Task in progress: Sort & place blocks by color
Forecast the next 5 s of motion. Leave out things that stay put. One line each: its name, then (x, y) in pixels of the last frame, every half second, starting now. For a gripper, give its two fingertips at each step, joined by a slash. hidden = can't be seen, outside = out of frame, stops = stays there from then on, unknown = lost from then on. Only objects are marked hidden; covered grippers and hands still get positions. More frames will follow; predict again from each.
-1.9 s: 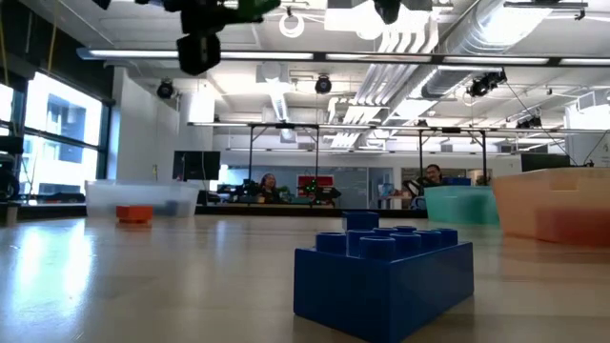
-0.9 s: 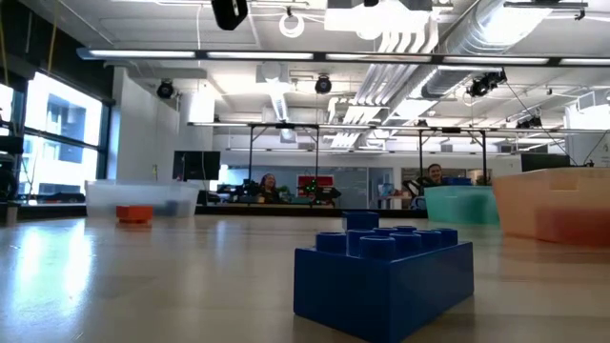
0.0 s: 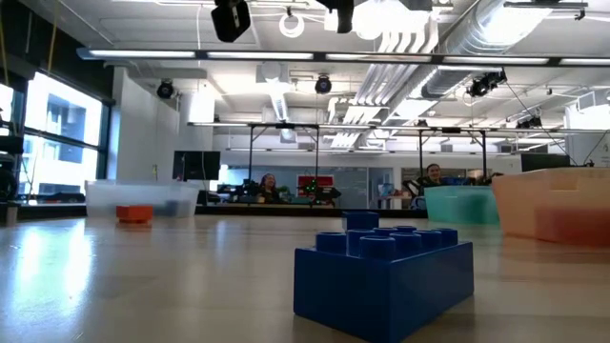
green toy brick: hidden hidden hidden (305, 53) (353, 131) (408, 150) (458, 156) (477, 171) (486, 184) hidden hidden
robot's left gripper: outside outside outside (265, 59)/(271, 31) (261, 77)/(271, 56) (229, 114)/(246, 98) (207, 128)/(230, 115) (206, 129)/(230, 115) (183, 139)/(211, 126) (144, 146)/(178, 139) (142, 145)/(178, 140)
robot's right gripper: outside outside outside (288, 33)/(295, 49) (338, 124)/(346, 131) (389, 148)/(398, 151) (445, 155)/(454, 154) (478, 168)/(489, 166) (479, 181)/(490, 178) (475, 182)/(493, 178) (465, 171)/(483, 168)

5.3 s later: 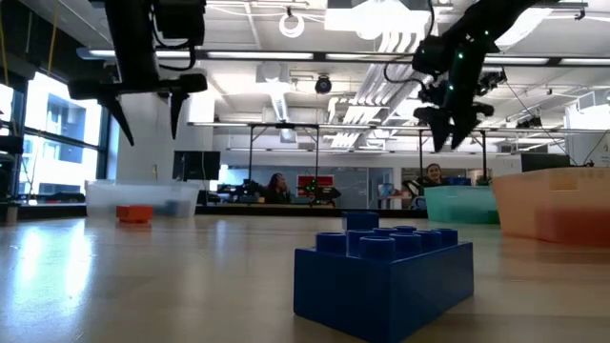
red toy brick: (134, 213) (134, 213) (134, 213) (134, 213) (134, 213) (167, 187) (236, 133) (266, 79) (249, 45) hidden hidden
robot's left gripper: (136, 145)/(173, 140) (130, 177)/(170, 177) (119, 190)/(160, 191) (110, 218)/(153, 215) (120, 222)/(147, 221) (153, 218)/(166, 218) (251, 184)/(258, 174) (266, 83)/(262, 62) (259, 16)/outside outside outside
robot's right gripper: (438, 153)/(453, 150) (417, 139)/(429, 137) (414, 139)/(426, 138) (415, 139)/(427, 138) (414, 139)/(427, 138) (395, 133)/(409, 136) (360, 107)/(373, 119) (317, 25)/(322, 51) outside outside outside

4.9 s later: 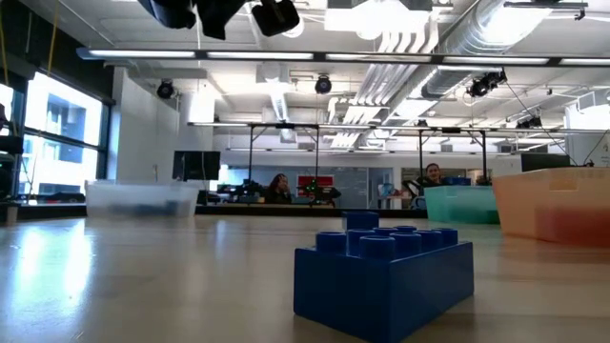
red toy brick: hidden hidden hidden hidden hidden (352, 25) (479, 99) (570, 90) (603, 120) hidden hidden
robot's left gripper: outside outside outside outside outside outside (316, 3)/outside (317, 36)/outside (310, 81)/(313, 43) (293, 120)/(299, 91) (264, 132)/(269, 107)
robot's right gripper: outside outside outside outside outside outside/(343, 11) (469, 93)/(468, 103) (557, 80)/(556, 88) outside outside outside

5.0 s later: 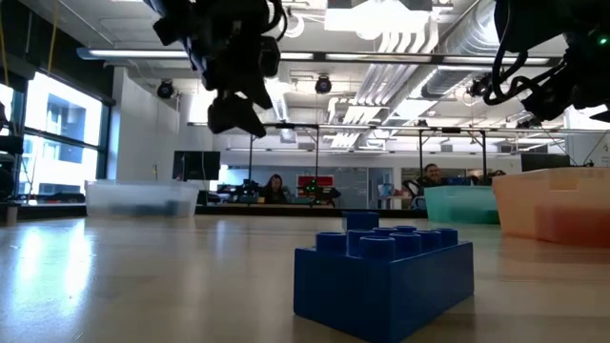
blue toy brick: (383, 283) (383, 283) (383, 283) (383, 283) (383, 283) (383, 283) (383, 283) (383, 283) (383, 283) (383, 283) (374, 265)
robot's left gripper: (264, 134)/(269, 110) (251, 82)/(255, 58) (236, 55)/(244, 31) (231, 57)/(240, 31) (230, 59)/(239, 35) (230, 59)/(240, 34) (229, 60)/(239, 36) (202, 75)/(212, 52) (162, 61)/(165, 30) (151, 53)/(151, 18) (154, 54)/(154, 20)
robot's right gripper: outside outside (467, 89)/(481, 98) (393, 46)/(391, 58) (375, 58)/(368, 59) (350, 35)/(345, 37) outside/(324, 6) outside/(313, 4) (378, 33)/(320, 69) (442, 144)/(352, 161) (464, 248)/(368, 242)

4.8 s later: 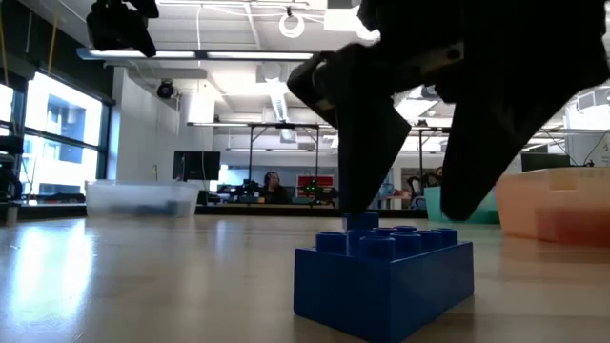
blue toy brick: (383, 283) (360, 238) (336, 194) (305, 138) hidden hidden hidden hidden hidden hidden hidden
robot's left gripper: (154, 54)/(154, 20) (154, 54)/(154, 20) (154, 54)/(153, 20) (157, 53)/(152, 21) (167, 62)/(164, 38) (224, 32)/(224, 8) outside outside outside outside outside
robot's right gripper: (444, 210)/(356, 211) (457, 299)/(372, 281) (410, 230)/(375, 225) (336, 133)/(323, 131) (321, 96)/(318, 92) (331, 29)/(331, 29) outside outside outside outside outside

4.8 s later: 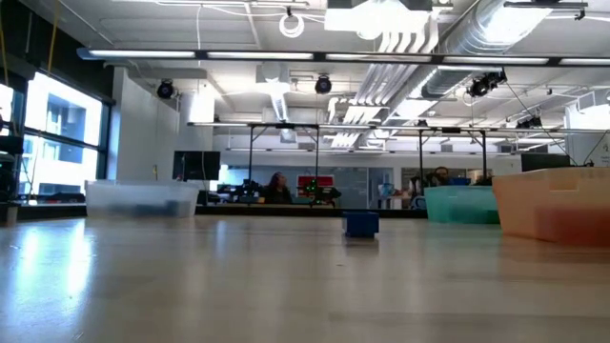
blue toy brick: hidden hidden hidden hidden hidden (210, 111) (183, 157) (170, 178) hidden hidden hidden
robot's left gripper: outside outside outside outside (253, 21)/(253, 15) (213, 110)/(216, 109) (182, 162)/(187, 162) (170, 179)/(177, 180) (163, 178)/(174, 180) (155, 178)/(167, 181) (174, 156)/(189, 155)
robot's right gripper: outside outside outside outside outside outside outside outside outside/(290, 7) outside/(293, 10) outside/(299, 19)

